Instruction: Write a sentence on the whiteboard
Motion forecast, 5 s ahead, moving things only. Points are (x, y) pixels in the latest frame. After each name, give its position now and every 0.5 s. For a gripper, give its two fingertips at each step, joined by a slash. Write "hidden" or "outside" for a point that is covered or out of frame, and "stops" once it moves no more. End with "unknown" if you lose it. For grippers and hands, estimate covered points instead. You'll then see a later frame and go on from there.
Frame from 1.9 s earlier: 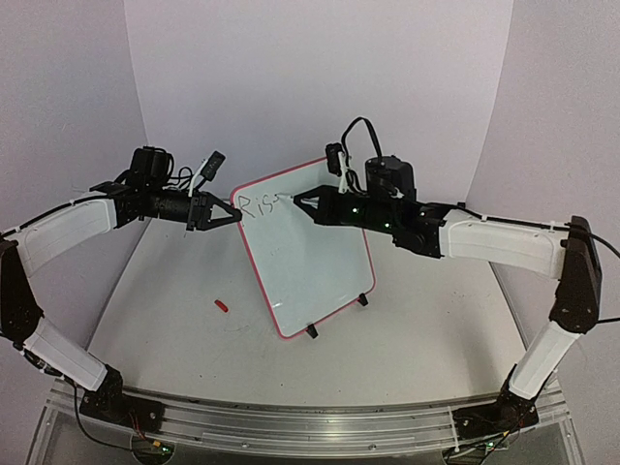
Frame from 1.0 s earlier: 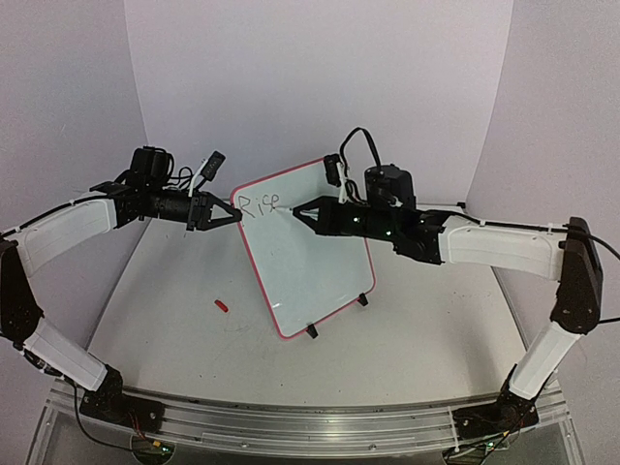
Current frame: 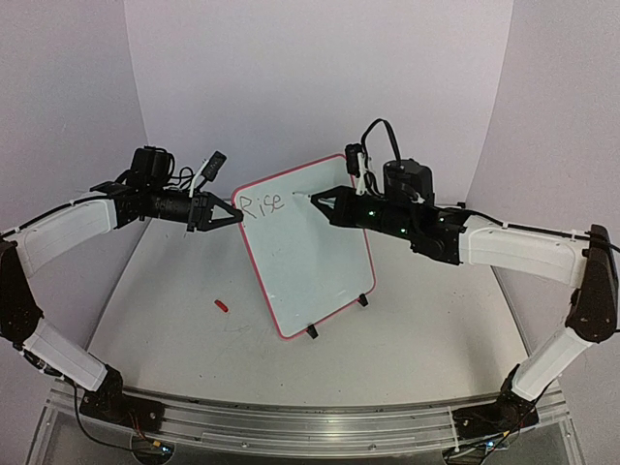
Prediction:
white marker: (314, 198) (310, 206) (311, 206) (314, 208) (308, 211) (320, 191) (307, 223) (295, 248) (286, 245) (282, 247) (280, 257)
right gripper: (312, 196)/(311, 201) (308, 204)/(307, 209) (309, 204)/(308, 209) (312, 206)/(311, 211) (305, 209)/(304, 214) (317, 189)/(316, 195) (304, 221)/(304, 226) (292, 246)/(292, 251) (283, 243)/(283, 248) (279, 245)/(279, 250) (277, 255)/(277, 260)

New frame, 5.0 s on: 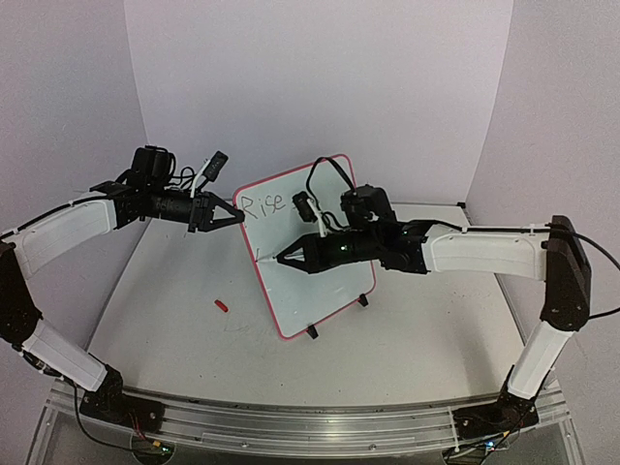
white marker: (280, 258) (286, 253) (290, 247) (290, 248) (290, 251) (293, 252) (294, 251) (292, 248) (291, 246) (310, 231) (312, 233)
right gripper: (277, 256)/(277, 261) (283, 251)/(283, 256) (287, 245)/(287, 250) (287, 246)/(287, 251) (287, 249)/(287, 254) (290, 250)/(290, 255) (292, 249)/(292, 254) (289, 246)/(289, 251) (288, 244)/(288, 249) (307, 229)/(307, 234) (309, 231)/(309, 236)

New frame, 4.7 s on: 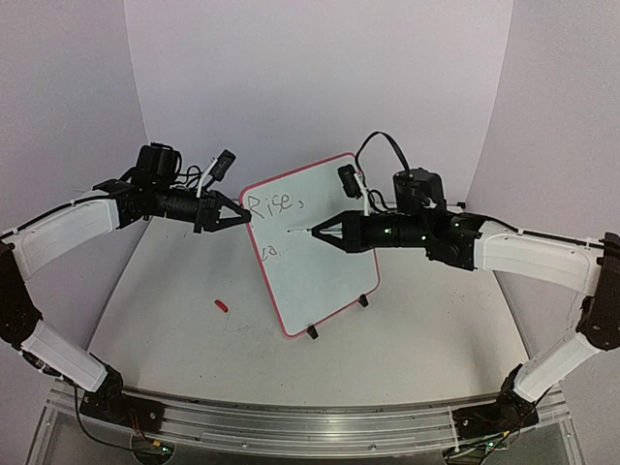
white marker: (315, 231) (309, 234) (304, 238) (303, 246) (304, 251) (304, 245) (307, 240) (312, 248) (317, 239) (322, 236) (322, 235)
right gripper: (312, 229)/(312, 234) (306, 232)/(306, 238) (301, 235)/(301, 241) (300, 243)/(300, 249) (301, 249)/(301, 254) (301, 242)/(301, 248) (304, 238)/(304, 243) (309, 246)/(309, 251) (314, 237)/(314, 242) (319, 233)/(319, 239) (319, 233)/(319, 238)

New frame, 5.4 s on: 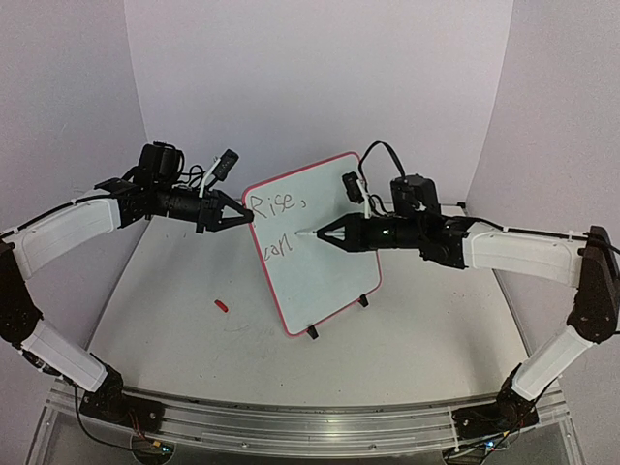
white marker: (320, 233) (321, 245) (324, 254) (321, 235) (317, 235) (315, 240) (318, 242) (321, 240) (324, 240) (331, 237) (328, 235)
right gripper: (317, 232)/(317, 236) (318, 242)/(318, 248) (321, 252)/(321, 257) (318, 233)/(318, 238) (314, 233)/(314, 238) (312, 238)/(312, 243) (315, 240)/(315, 245) (318, 238)/(318, 243) (321, 238)/(321, 243) (328, 234)/(328, 240) (325, 233)/(325, 238)

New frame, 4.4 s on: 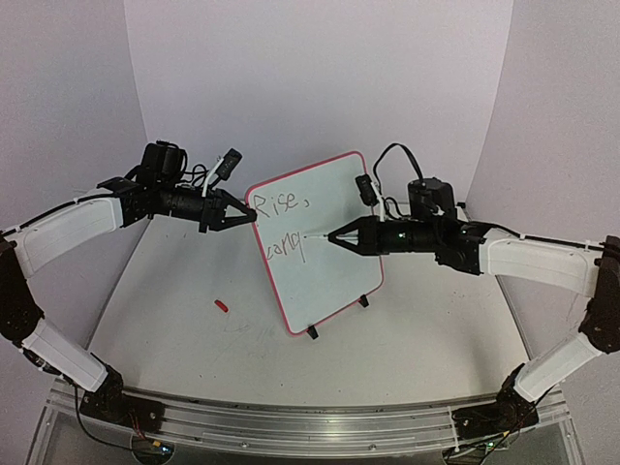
white marker: (331, 237) (329, 236) (326, 234) (327, 235) (329, 238) (329, 233) (330, 236) (336, 236) (336, 234) (336, 233) (337, 226)
right gripper: (328, 234)/(328, 240) (326, 233)/(326, 239) (323, 232)/(323, 237) (324, 233)/(324, 238) (326, 236)/(326, 241) (327, 230)/(327, 236) (328, 233)/(328, 238) (334, 233)/(334, 238) (333, 232)/(333, 236) (333, 231)/(333, 235) (335, 224)/(335, 229)

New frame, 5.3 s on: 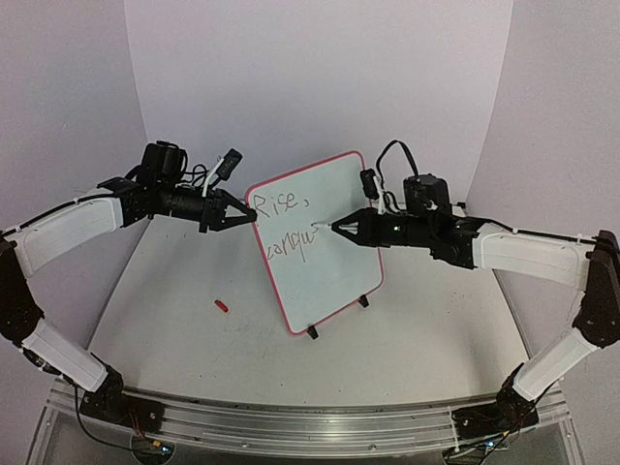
white marker: (334, 227) (335, 240) (342, 231) (343, 226) (341, 224) (343, 233) (345, 239) (344, 231) (345, 228) (355, 221) (365, 225)
right gripper: (332, 224)/(331, 230) (333, 237)/(333, 243) (340, 228)/(339, 234) (340, 223)/(340, 228) (338, 222)/(338, 227) (340, 230)/(340, 235) (343, 236)/(342, 241) (342, 228)/(341, 234) (343, 225)/(342, 231) (352, 218)/(352, 224) (362, 222)/(362, 228)

